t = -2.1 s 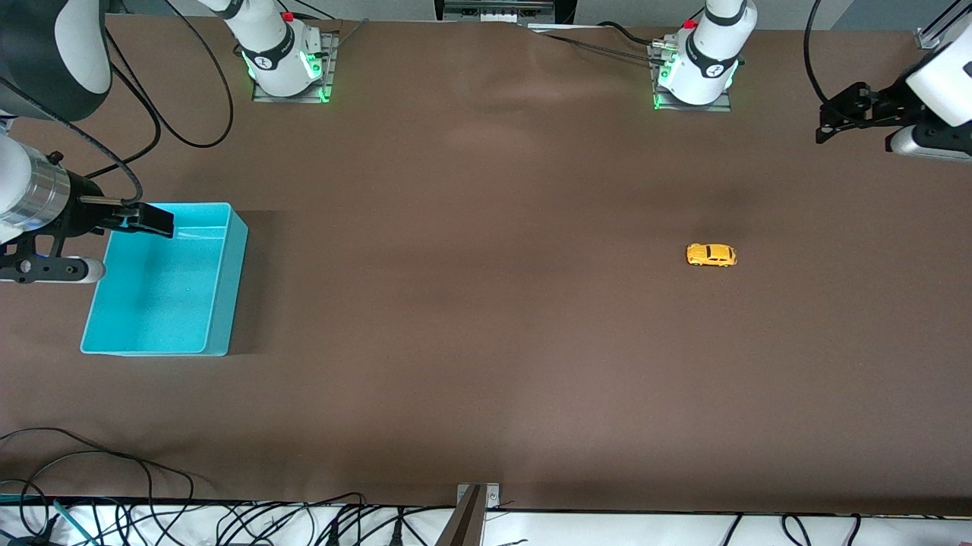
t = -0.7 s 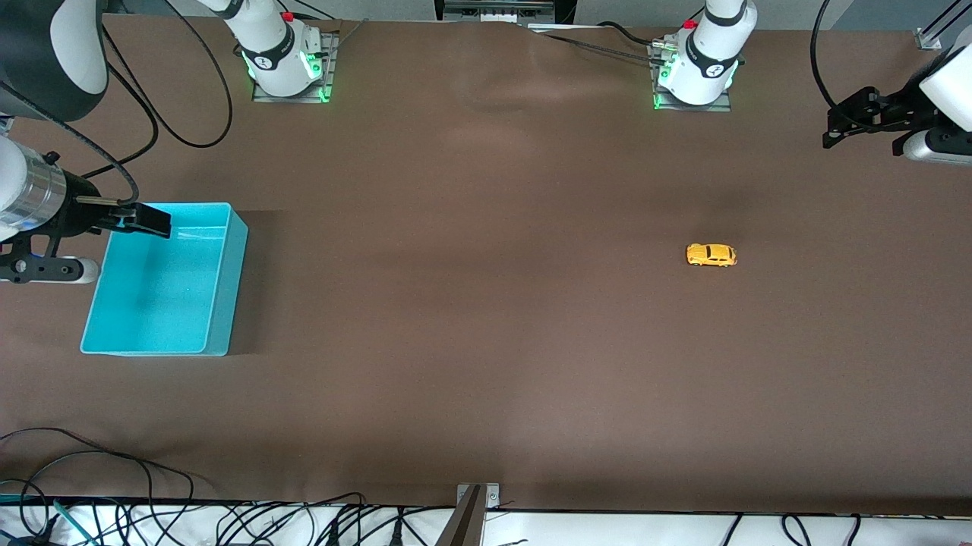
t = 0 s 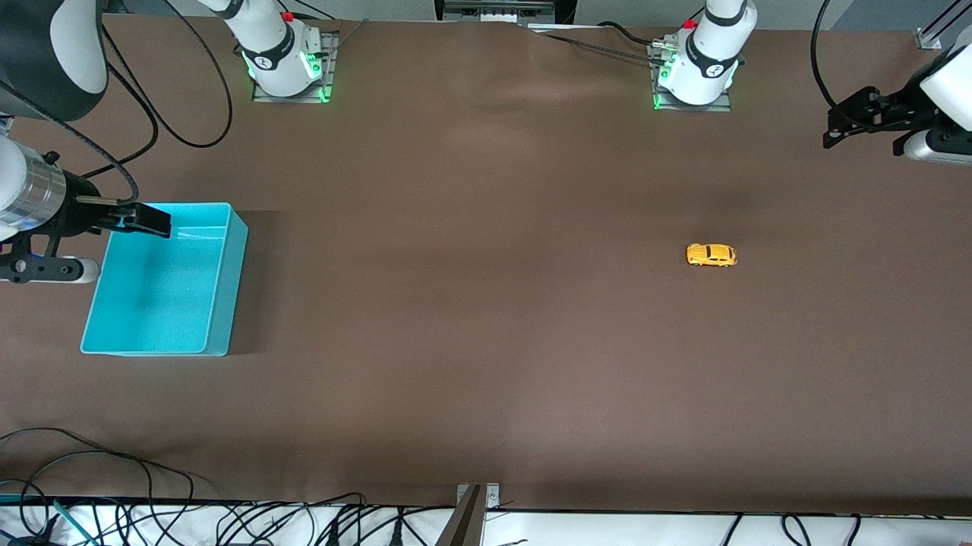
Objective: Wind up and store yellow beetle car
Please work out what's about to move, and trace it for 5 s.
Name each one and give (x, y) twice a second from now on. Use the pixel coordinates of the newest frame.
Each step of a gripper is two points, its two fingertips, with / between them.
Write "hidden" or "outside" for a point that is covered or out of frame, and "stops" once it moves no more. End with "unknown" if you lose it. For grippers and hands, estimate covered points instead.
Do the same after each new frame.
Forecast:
robot's right gripper: (103, 228)/(165, 231) (103, 228)/(165, 231) (97, 221)/(158, 225) (97, 221)/(159, 225) (92, 220)/(152, 225) (85, 219)/(146, 225) (91, 214)/(151, 219) stops

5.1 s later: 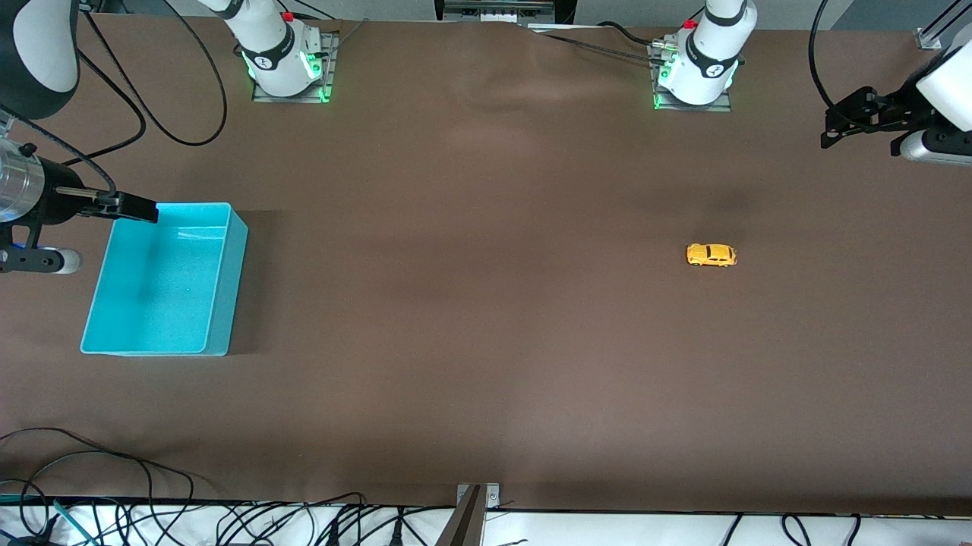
robot's left gripper: (826, 141)/(889, 148) (826, 141)/(889, 148) (826, 153)/(888, 158) (831, 169)/(890, 172) (796, 212)/(848, 214) (767, 224)/(814, 226) (746, 230)/(790, 232) (726, 223)/(767, 234) (724, 218)/(756, 243) (723, 224)/(744, 258) (716, 230)/(726, 266)

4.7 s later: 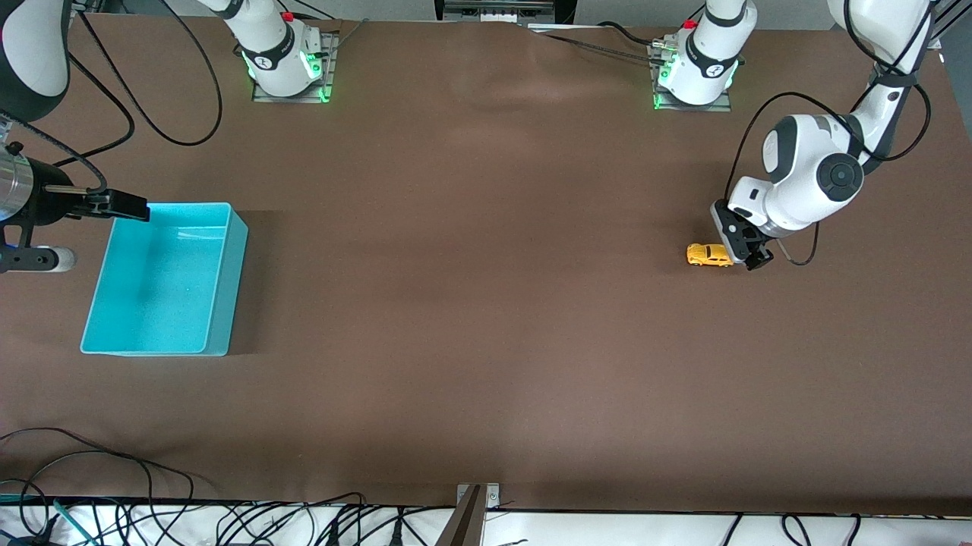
yellow beetle toy car: (711, 255) (711, 255) (711, 255) (708, 255) (698, 258) (702, 257) (728, 259) (759, 260) (767, 261) (765, 261) (701, 262)
robot's left gripper: (722, 224)/(737, 260) (711, 233)/(719, 269) (710, 238)/(715, 267) (709, 247)/(711, 264) (698, 249)/(699, 266) (698, 248)/(699, 265) (723, 250)/(725, 267) (764, 251)/(768, 268) (767, 251)/(771, 268) (762, 247)/(766, 272) (760, 245)/(767, 280)

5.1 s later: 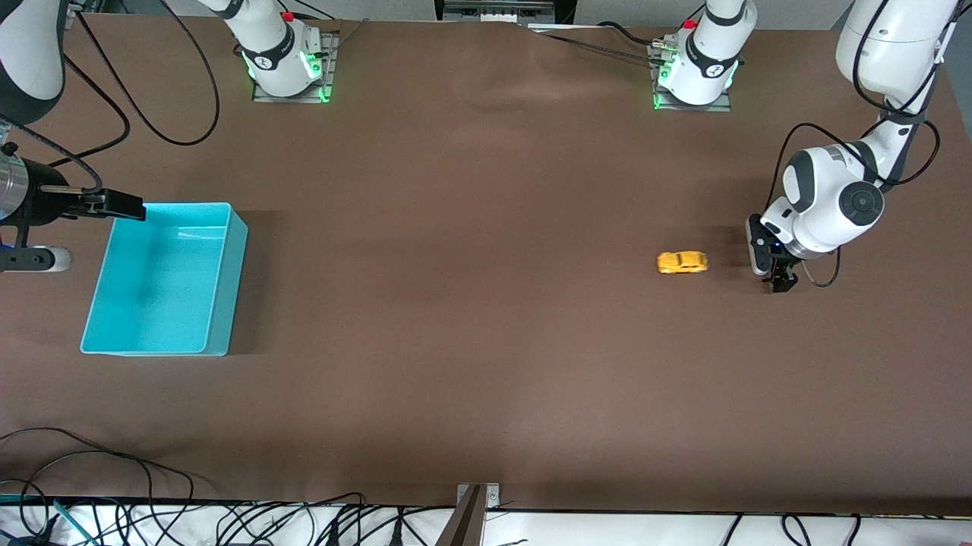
yellow beetle toy car: (682, 262) (508, 273) (329, 291) (271, 298) stops
robot's left gripper: (760, 246)/(766, 281) (761, 251)/(767, 287) (765, 251)/(772, 287) (775, 251)/(784, 288) (799, 232)/(812, 273) (834, 198)/(867, 244) (851, 150)/(902, 190) (838, 120)/(901, 144) (829, 129)/(893, 146) (824, 139)/(886, 154) (821, 140)/(883, 155)
robot's right gripper: (80, 213)/(141, 214) (80, 213)/(141, 214) (80, 213)/(141, 214) (81, 213)/(142, 212) (143, 256)/(193, 228) (218, 302)/(240, 258) (241, 310)/(246, 266) (258, 311)/(262, 271) (258, 313)/(263, 274) (259, 312)/(262, 274) (263, 305)/(263, 288)

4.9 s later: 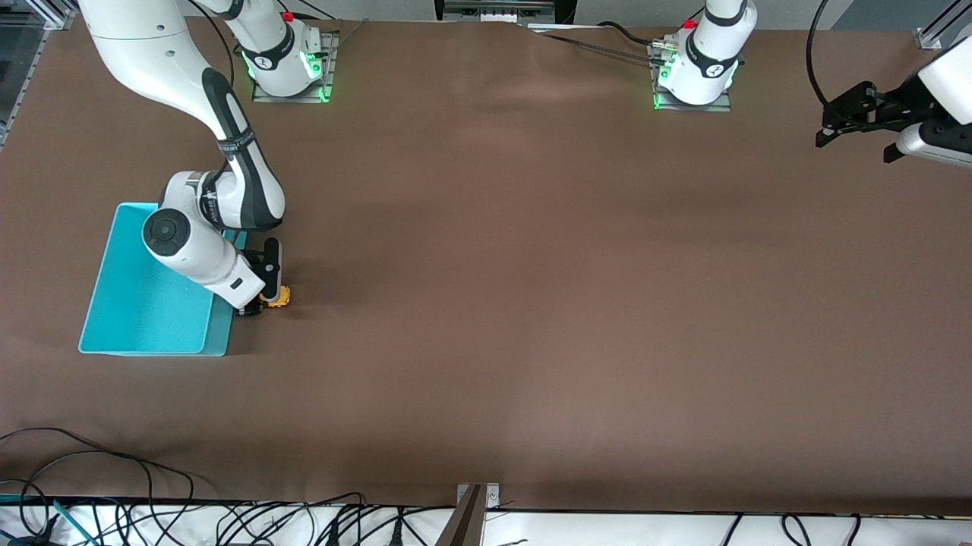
yellow beetle toy car: (266, 296) (263, 297) (195, 281) (179, 269) (176, 261) stops
robot's left gripper: (821, 140)/(883, 155) (820, 142)/(882, 153) (823, 148)/(884, 155) (809, 144)/(869, 151) (804, 139)/(863, 146) (809, 145)/(869, 151) (825, 162)/(890, 165) stops
robot's right gripper: (263, 305)/(264, 287) (257, 307)/(260, 287) (187, 291)/(196, 271) (171, 276)/(181, 259) (169, 267)/(179, 251) (169, 267)/(180, 249) (142, 293)/(170, 259) (120, 289)/(160, 259) (140, 264)/(187, 247) (144, 229)/(198, 224) (147, 226)/(201, 220)

